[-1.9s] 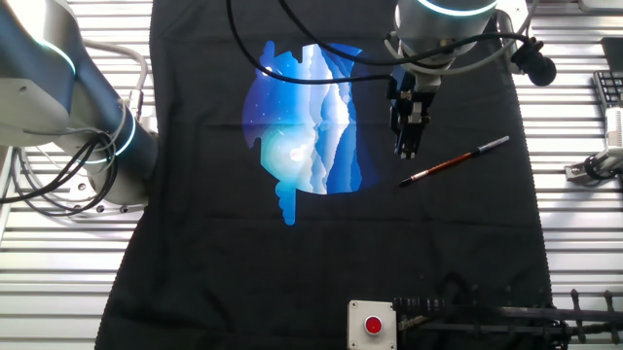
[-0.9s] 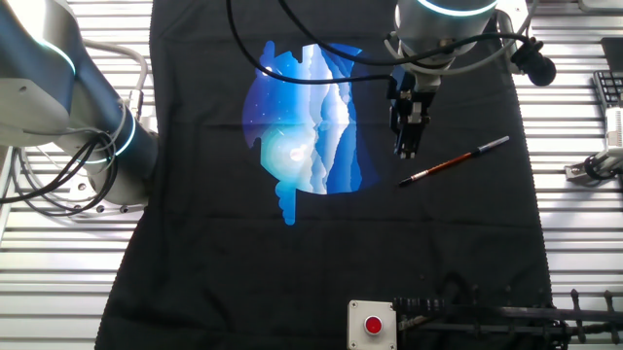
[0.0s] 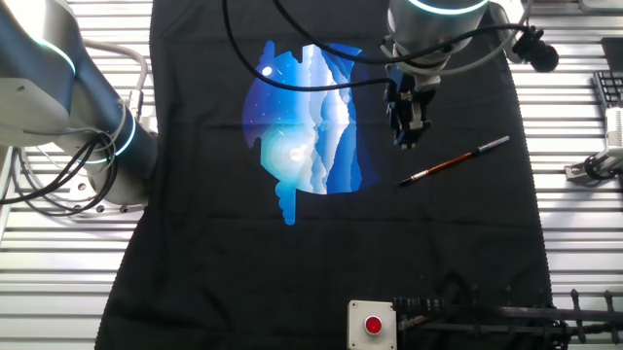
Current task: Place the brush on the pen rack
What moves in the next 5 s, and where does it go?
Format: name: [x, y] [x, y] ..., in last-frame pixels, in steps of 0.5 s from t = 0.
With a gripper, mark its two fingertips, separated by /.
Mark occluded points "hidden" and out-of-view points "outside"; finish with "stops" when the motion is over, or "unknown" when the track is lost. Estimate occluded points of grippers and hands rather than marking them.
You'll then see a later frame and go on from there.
black robot gripper: [398, 145]/[411, 147] [397, 137]/[412, 140] [396, 129]/[413, 134] [407, 138]/[424, 144] [418, 147]/[436, 155] [416, 153]/[436, 162] [415, 158]/[436, 169] [415, 159]/[437, 170] [419, 159]/[440, 170] stops

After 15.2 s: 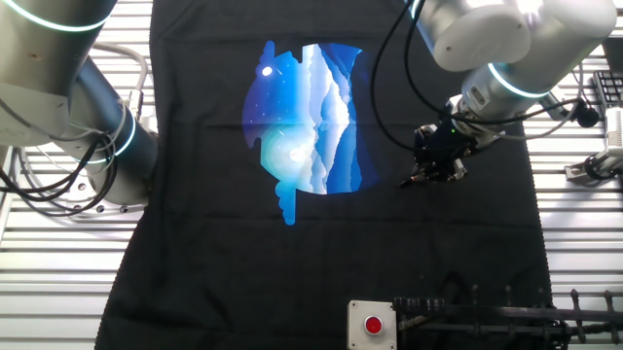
red-brown calligraphy brush: [454, 159] [454, 159] [454, 160] [453, 160] [453, 160] [453, 159] [456, 156] [461, 152] [466, 147] [470, 143] [469, 138]
black robot gripper: [419, 173]/[423, 179] [419, 173]/[423, 179] [418, 175]/[423, 182] [418, 174]/[423, 181] [418, 174]/[423, 181] [418, 173]/[423, 180] [420, 170]/[426, 177] [424, 167]/[430, 174] [431, 166]/[437, 173] [436, 166]/[443, 173] [437, 165]/[446, 172]

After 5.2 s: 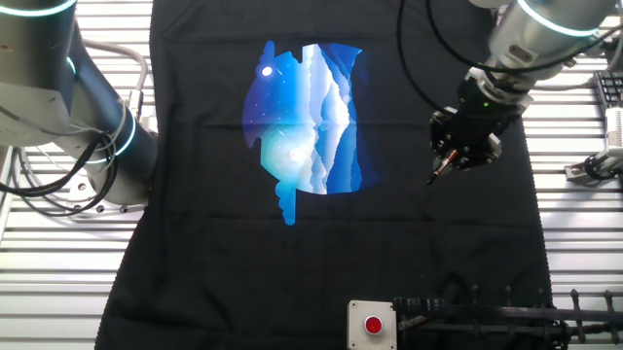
red-brown calligraphy brush: [469, 136] [460, 137] [451, 129] [451, 129] [451, 128] [448, 127] [443, 130] [441, 133] [444, 132] [443, 133] [448, 146]
black robot gripper: [438, 164]/[447, 171] [429, 168]/[438, 175] [420, 162]/[429, 169] [420, 162]/[429, 169] [420, 162]/[429, 168] [419, 162]/[429, 168] [419, 162]/[429, 168] [419, 162]/[429, 168] [419, 162]/[429, 168] [418, 167]/[428, 173] [422, 184]/[434, 190]

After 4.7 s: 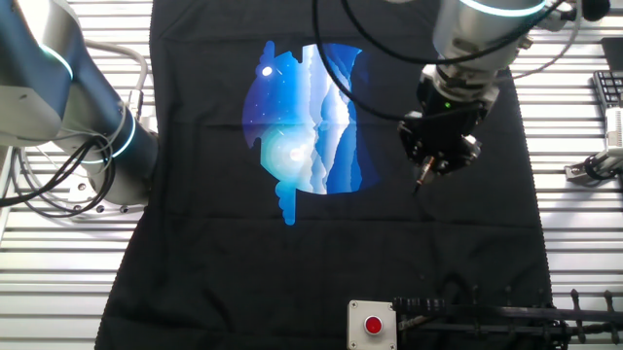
red-brown calligraphy brush: [442, 137] [452, 152] [455, 163] [451, 166] [452, 162] [464, 152] [480, 149] [477, 161] [485, 168] [500, 167] [510, 163]
black robot gripper: [418, 172]/[428, 178] [426, 192]/[437, 198] [426, 206]/[438, 213] [420, 213]/[434, 221] [420, 212]/[435, 220] [432, 205]/[447, 213] [445, 203]/[460, 211] [444, 215]/[460, 223] [451, 221]/[467, 228] [464, 221]/[481, 228] [474, 217]/[491, 225]

